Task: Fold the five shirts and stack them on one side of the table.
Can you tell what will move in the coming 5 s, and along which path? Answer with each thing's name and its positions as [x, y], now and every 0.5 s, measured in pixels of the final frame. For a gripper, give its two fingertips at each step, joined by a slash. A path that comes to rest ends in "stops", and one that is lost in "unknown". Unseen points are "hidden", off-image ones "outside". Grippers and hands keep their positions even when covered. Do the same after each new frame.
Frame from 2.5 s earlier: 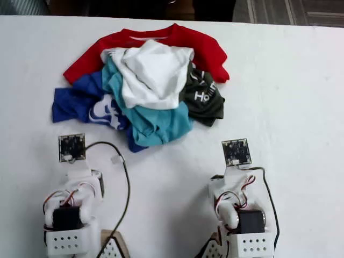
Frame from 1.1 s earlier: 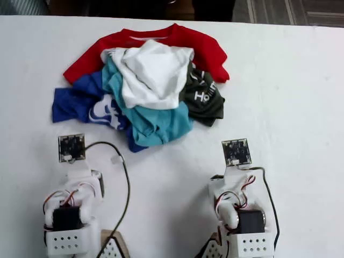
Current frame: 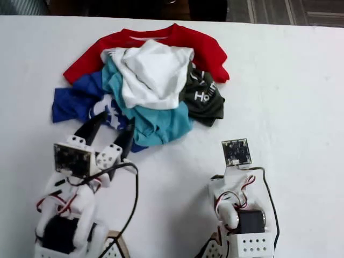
white shirt: [152, 75] [152, 75] [152, 75] [151, 74] [144, 73] [105, 77] [41, 93] [30, 96] [23, 101] [19, 106] [15, 111]
teal shirt: [147, 108] [147, 108] [147, 108] [147, 107] [141, 109] [116, 122] [107, 126] stops
dark gray printed shirt: [196, 95] [196, 95] [196, 95] [195, 95] [186, 95] [152, 97] [116, 96] stops
royal blue shirt: [99, 108] [99, 108] [99, 108] [99, 108] [98, 109] [97, 117] stops
left gripper: [106, 112]/[133, 118] [106, 92]/[141, 97] [120, 95]/[148, 102] [132, 88]/[151, 92] [127, 86]/[133, 87] [78, 81]/[84, 80] outside outside outside outside [6, 73]/[32, 60]

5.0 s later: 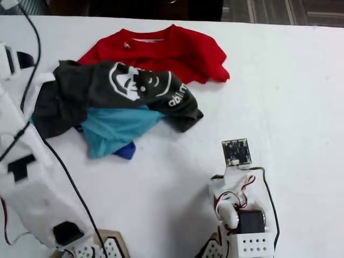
teal shirt: [107, 126] [103, 127] [99, 128] [88, 131] [37, 132] [12, 138] [12, 147] [13, 159] stops
dark gray printed shirt: [115, 95] [115, 95] [115, 95] [113, 97] [110, 101] [105, 102] [104, 102] [104, 102] [104, 103] [98, 110] [68, 125]
royal blue shirt: [96, 119] [95, 120] [95, 120] [89, 124] [84, 131] [83, 133] [83, 133] [83, 133] [83, 133] [78, 136] [59, 140]
left gripper: [6, 73]/[32, 60] [42, 91]/[60, 84] [77, 110]/[87, 107] [86, 123]/[92, 123] [11, 134]/[16, 131] outside outside [0, 102]/[11, 88] [71, 102]/[93, 98] [59, 116]/[65, 114] [18, 121]/[24, 118]
right gripper: [231, 183]/[224, 184] [231, 183]/[224, 184] [231, 183]/[224, 184] [231, 183]/[224, 184] [227, 154]/[216, 157] [232, 128]/[216, 136] [229, 101]/[213, 108] [224, 84]/[206, 88] [221, 72]/[203, 76] [221, 71]/[203, 74] [221, 69]/[204, 73]

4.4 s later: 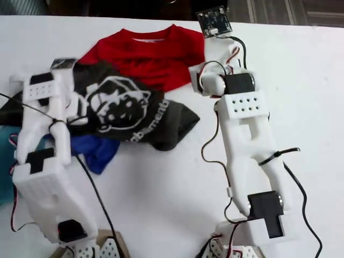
dark gray printed shirt: [104, 106] [77, 125] [33, 129] [18, 134] [19, 140] [18, 143] stops
royal blue shirt: [82, 134] [61, 141] [47, 138] [41, 137] stops
red shirt: [150, 60] [150, 60] [150, 60] [150, 60] [150, 60] [150, 60] [154, 60] [162, 62] [164, 66] [167, 85] [146, 86]
left gripper: [69, 115]/[76, 113] [18, 121]/[24, 118] outside outside outside [70, 69]/[98, 67] [88, 72]/[102, 71] [117, 64]/[124, 66] [120, 58]/[126, 61] [148, 85]/[154, 88] [110, 69]/[117, 72]
right gripper: [221, 71]/[203, 75] [221, 69]/[204, 73] [221, 69]/[204, 73] [221, 69]/[204, 73] [221, 69]/[204, 73] [221, 69]/[204, 73] [221, 69]/[204, 73] [221, 69]/[204, 73] [247, 68]/[230, 67] [259, 66]/[242, 64] [267, 65]/[250, 61]

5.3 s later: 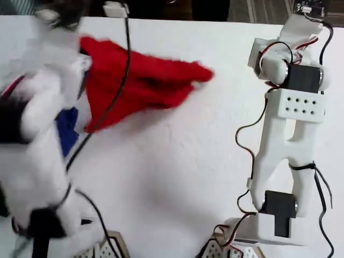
red shirt: [130, 83] [60, 131] [128, 149] [130, 153] [130, 153] [130, 153] [133, 150] [153, 137] [181, 120] [184, 118] [184, 118]
left gripper: [77, 52]/[84, 54] [57, 40]/[65, 39] [164, 88]/[170, 91] [122, 91]/[149, 101] [88, 149]/[110, 160] [75, 185]/[96, 201] [67, 175]/[81, 183] [68, 161]/[80, 165] [91, 159]/[108, 166] [111, 166]/[127, 178] [118, 163]/[134, 176]
right gripper: [271, 64]/[255, 60] [271, 64]/[255, 60] [271, 64]/[255, 60] [268, 65]/[252, 61] [223, 82]/[204, 85] [185, 120]/[168, 129] [184, 116]/[173, 121] [203, 98]/[197, 100] [239, 82]/[233, 82] [257, 88]/[246, 87] [260, 91]/[247, 89]

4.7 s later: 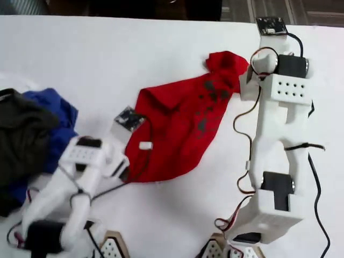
red shirt: [184, 118] [184, 118] [184, 118] [188, 111] [191, 104] [191, 100] [191, 97] [191, 93] [189, 97] [187, 104] [185, 111]
left gripper: [113, 164]/[128, 178] [121, 163]/[137, 175] [125, 177]/[132, 186] [127, 147]/[132, 150] [126, 114]/[131, 117] [121, 105]/[127, 108] [117, 97]/[123, 99] [112, 88]/[118, 90] [108, 84]/[114, 85] [98, 96]/[104, 97] [88, 112]/[94, 113]
right gripper: [260, 90]/[247, 88] [261, 91]/[247, 90] [261, 92]/[247, 91] [260, 95]/[247, 93] [226, 119]/[210, 121] [221, 116]/[207, 118] [216, 113]/[205, 115] [212, 110]/[203, 111] [220, 107]/[213, 110] [228, 122]/[218, 126] [233, 144]/[218, 148]

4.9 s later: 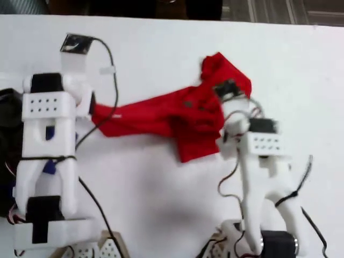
red shirt: [185, 111] [185, 111] [185, 111] [185, 111] [186, 111] [185, 112] [183, 113] [182, 116] [180, 118] [178, 131] [178, 174]
left gripper: [88, 112]/[94, 113] [88, 112]/[94, 113] [88, 112]/[94, 113] [88, 112]/[94, 113] [89, 112]/[94, 113] [89, 115]/[95, 116] [87, 117]/[93, 118] [71, 110]/[78, 111] [55, 104]/[62, 104] [37, 101]/[45, 102] [17, 113]/[26, 113]
right gripper: [235, 142]/[220, 146] [224, 150]/[208, 153] [221, 149]/[205, 152] [216, 143]/[200, 147] [209, 145]/[201, 147] [221, 140]/[215, 140] [240, 129]/[235, 128] [266, 105]/[266, 102] [292, 81]/[296, 75] [316, 79]/[325, 72] [329, 146]/[341, 139]

